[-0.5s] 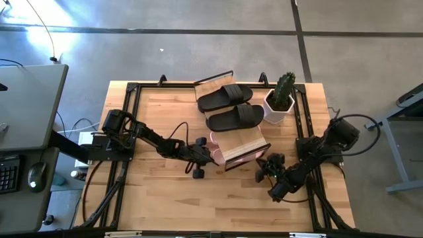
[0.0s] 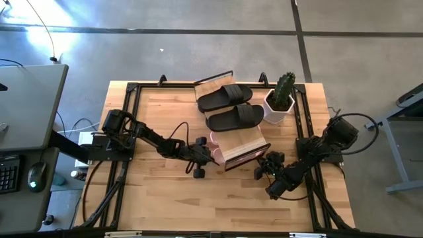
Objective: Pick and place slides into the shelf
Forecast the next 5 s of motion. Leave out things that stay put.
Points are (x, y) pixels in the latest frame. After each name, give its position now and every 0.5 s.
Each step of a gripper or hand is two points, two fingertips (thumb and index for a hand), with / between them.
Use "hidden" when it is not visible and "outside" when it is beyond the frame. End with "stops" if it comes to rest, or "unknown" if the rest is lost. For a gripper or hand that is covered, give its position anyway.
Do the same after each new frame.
robot's left gripper: (214, 160)/(214, 160) (214, 160)/(214, 160) (214, 160)/(214, 160) (215, 160)/(215, 160) (208, 158)/(208, 158) (205, 154)/(205, 154) (201, 164)/(201, 164) (202, 160)/(202, 160) (162, 124)/(162, 124) (149, 120)/(149, 120) (151, 129)/(151, 129)
robot's right gripper: (256, 157)/(256, 157) (263, 159)/(263, 159) (264, 155)/(264, 155) (264, 156)/(264, 156) (265, 156)/(265, 156) (275, 162)/(275, 162) (271, 185)/(271, 185) (251, 186)/(251, 186) (280, 131)/(280, 131) (284, 137)/(284, 137) (289, 149)/(289, 149)

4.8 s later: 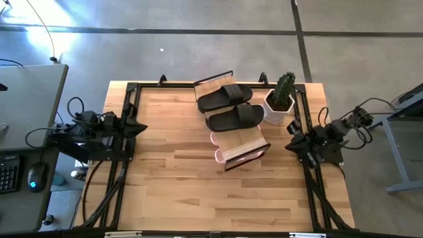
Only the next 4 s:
human hand: outside outside outside outside outside outside (36, 210)/(23, 194) (45, 187)/(31, 174) (46, 182)/(32, 170)
robot's left gripper: (148, 127)/(148, 127) (155, 132)/(155, 132) (162, 137)/(162, 137) stops
robot's right gripper: (286, 147)/(286, 147) (286, 149)/(286, 149) (279, 153)/(279, 153) (272, 153)/(272, 153) stops

